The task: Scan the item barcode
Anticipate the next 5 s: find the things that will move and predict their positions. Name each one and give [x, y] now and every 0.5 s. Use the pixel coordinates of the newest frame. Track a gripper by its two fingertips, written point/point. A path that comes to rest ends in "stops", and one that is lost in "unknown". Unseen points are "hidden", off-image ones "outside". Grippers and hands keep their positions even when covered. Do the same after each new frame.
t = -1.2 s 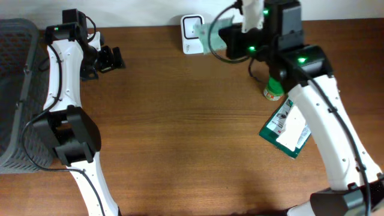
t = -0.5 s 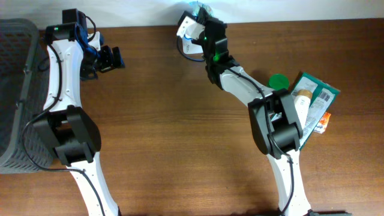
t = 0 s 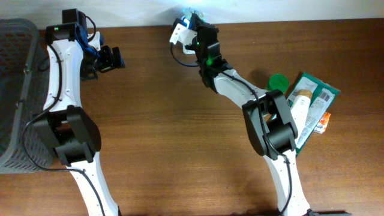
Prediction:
mint green wipes packet: [193, 16] [249, 16] [271, 85] [274, 114] [266, 116] stops
robot's left gripper: [99, 77]/[124, 67] [99, 77]/[124, 67] [99, 77]/[124, 67] [99, 77]/[124, 67] [99, 77]/[124, 67] [99, 77]/[124, 67] [99, 77]/[124, 67] [99, 77]/[124, 67] [99, 77]/[124, 67] [104, 70]/[130, 62] [97, 40]/[135, 42]
robot's right gripper: [193, 18]/[193, 18] [260, 17]/[260, 17] [297, 97]/[298, 98] [281, 101]/[300, 108] [303, 93]/[342, 105] [311, 88]/[352, 92] [286, 119]/[319, 121] [276, 129]/[307, 130] stops

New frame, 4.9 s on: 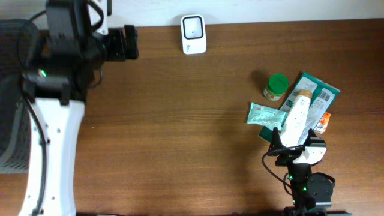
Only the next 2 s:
robot's left gripper: [97, 35]/[135, 35] [88, 111]/[124, 112] [95, 137]/[129, 138] stops

